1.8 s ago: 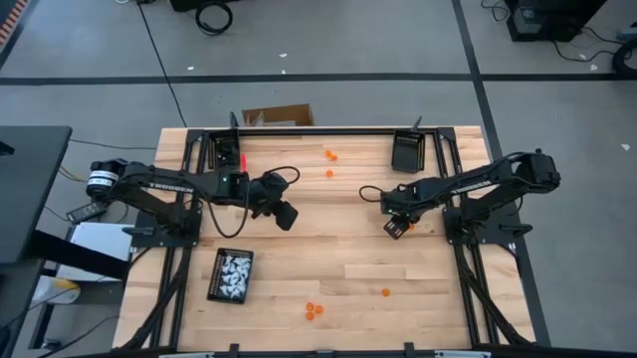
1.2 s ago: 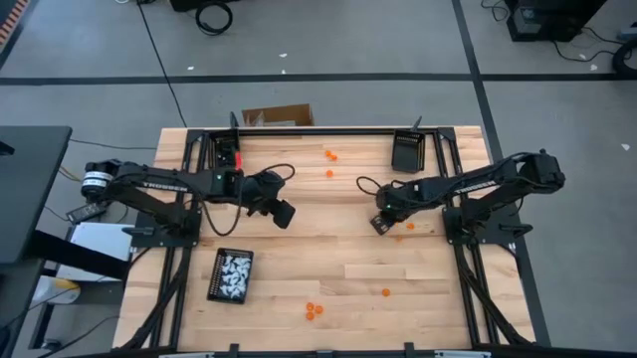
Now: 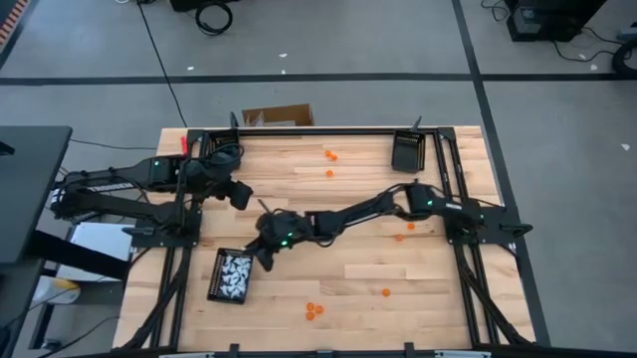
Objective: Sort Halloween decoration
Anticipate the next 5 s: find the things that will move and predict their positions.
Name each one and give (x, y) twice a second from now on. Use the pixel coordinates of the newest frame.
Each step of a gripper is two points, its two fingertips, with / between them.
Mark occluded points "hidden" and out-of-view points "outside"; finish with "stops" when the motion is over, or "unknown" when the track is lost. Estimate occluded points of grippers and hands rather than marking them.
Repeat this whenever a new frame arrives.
white ghost decoration: hidden hidden (389, 198) (389, 198) hidden hidden hidden hidden hidden hidden (230, 262)
robot's left gripper: (246, 189)/(253, 193) (242, 194)/(248, 197) (241, 191)/(247, 196) (242, 187)/(248, 191) (251, 191)/(258, 196) (261, 203)/(267, 210) (262, 205)/(268, 211) (262, 206)/(269, 212) (255, 208)/(261, 214) (248, 205)/(253, 212) (245, 216)/(250, 223)
robot's right gripper: (243, 253)/(244, 250) (240, 259)/(244, 247) (272, 224)/(279, 214) (320, 201)/(328, 194) (367, 206)/(376, 199) (387, 203)/(394, 195) (387, 202)/(393, 195) (380, 204)/(382, 202) (322, 210)/(324, 208) (272, 235)/(274, 234) (235, 255)/(238, 250)

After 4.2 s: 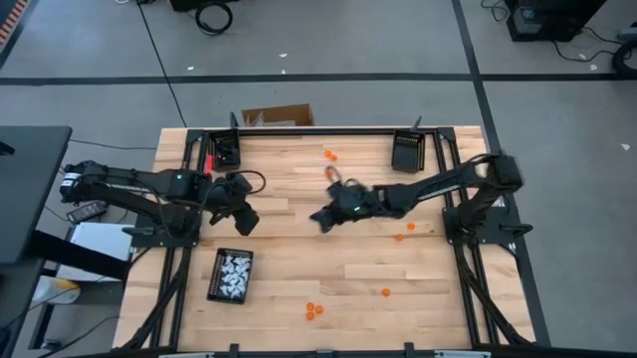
robot's left gripper: (250, 207)/(256, 213) (247, 208)/(252, 215) (244, 220)/(248, 228) (252, 223)/(254, 233) (267, 228)/(269, 238) (277, 237)/(279, 246) (280, 230)/(283, 239) (281, 219)/(285, 228) stops
robot's right gripper: (311, 218)/(313, 217) (251, 241)/(253, 239) (236, 264)/(241, 257) (292, 242)/(298, 233) (355, 230)/(361, 221) (387, 220)/(392, 212) (387, 212)/(391, 204) (390, 214)/(395, 207) (390, 207)/(399, 203) (395, 209)/(404, 205) (396, 211)/(398, 210)

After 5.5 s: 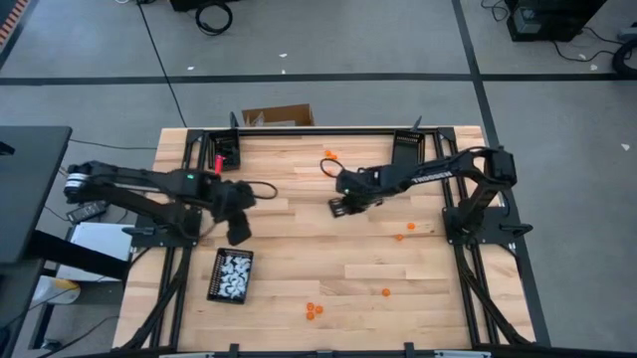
white ghost decoration: hidden (270, 243) (233, 268) stops
robot's left gripper: (247, 217)/(250, 226) (226, 209)/(229, 217) (223, 208)/(225, 216) (232, 203)/(235, 211) (258, 209)/(262, 215) (294, 201)/(298, 207) (328, 180)/(335, 193) (325, 162)/(333, 172) (306, 156)/(313, 167) (275, 140)/(283, 151) (272, 124)/(280, 135)
robot's right gripper: (345, 213)/(345, 213) (265, 241)/(265, 241) (239, 267)/(244, 262) (268, 236)/(279, 227) (319, 187)/(327, 178) (336, 207)/(336, 201) (363, 213)/(358, 209) (355, 188)/(356, 187) (349, 184)/(354, 180) (331, 182)/(334, 172) (328, 181)/(332, 170)

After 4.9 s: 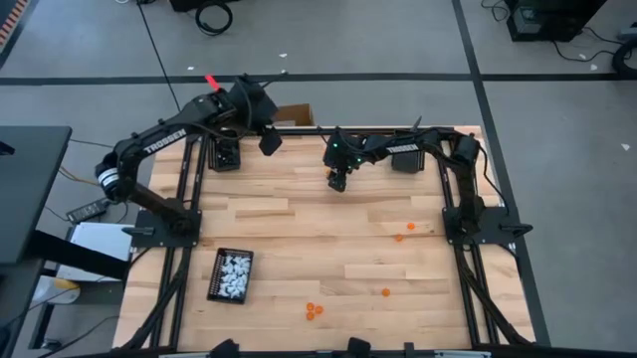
orange pumpkin decoration: (329, 173) (329, 173) hidden (369, 161) hidden hidden hidden hidden hidden (378, 168) hidden
robot's left gripper: (273, 124)/(281, 136) (274, 112)/(282, 124) (275, 110)/(284, 122) (290, 124)/(297, 135) (321, 135)/(324, 146) (320, 137)/(323, 148) (321, 135)/(325, 146) (318, 132)/(322, 142) (315, 130)/(319, 141) (311, 137)/(314, 147) (312, 135)/(315, 146)
robot's right gripper: (328, 181)/(332, 170) (329, 179)/(331, 173) (333, 175)/(335, 171) (382, 156)/(384, 154) (372, 152)/(377, 146) (385, 163)/(390, 154) (387, 166)/(392, 159) (389, 165)/(392, 162) (400, 151)/(403, 148) (400, 150)/(403, 149) (376, 168)/(384, 162)

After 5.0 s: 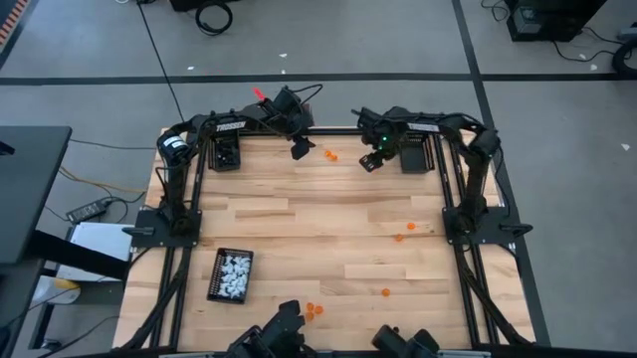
orange pumpkin decoration: (327, 153) (327, 153) (327, 153) (320, 165) (317, 170) stops
robot's left gripper: (312, 135)/(315, 146) (309, 139)/(312, 150) (309, 139)/(312, 150) (317, 139)/(318, 150) (328, 145)/(329, 156) (327, 150)/(328, 158) (314, 167)/(315, 171) (301, 129)/(304, 134) (298, 125)/(301, 130) stops
robot's right gripper: (376, 168)/(384, 162) (374, 171)/(380, 167) (378, 165)/(380, 164) (381, 147)/(385, 145) (363, 138)/(371, 136) (363, 141)/(371, 138) (345, 152)/(352, 148) (334, 159)/(341, 154) (337, 160)/(344, 155) (339, 159)/(342, 157) (358, 158)/(362, 155)

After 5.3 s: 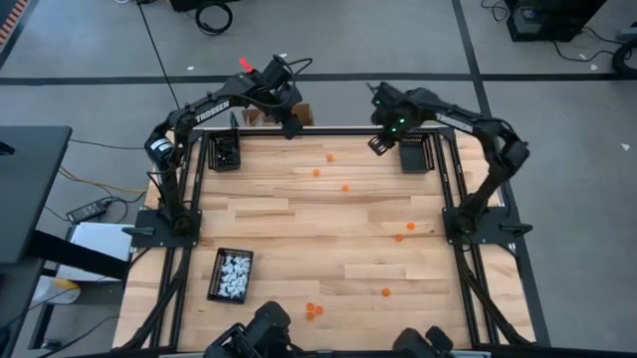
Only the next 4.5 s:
orange pumpkin decoration: (345, 187) hidden hidden hidden hidden hidden hidden hidden hidden (410, 153)
robot's left gripper: (298, 125)/(301, 129) (306, 154)/(307, 159) (306, 167)/(308, 172) (303, 169)/(306, 174) (302, 170)/(305, 174) (295, 156)/(298, 160) (295, 145)/(299, 149) (294, 145)/(298, 150) (294, 145)/(298, 150) (288, 151)/(292, 156)
robot's right gripper: (382, 148)/(385, 145) (350, 183)/(353, 172) (345, 198)/(349, 187) (342, 194)/(346, 186) (345, 193)/(347, 187) (353, 189)/(355, 184) (393, 160)/(397, 156) (407, 155)/(417, 148) (345, 157)/(354, 149) (326, 159)/(334, 150)

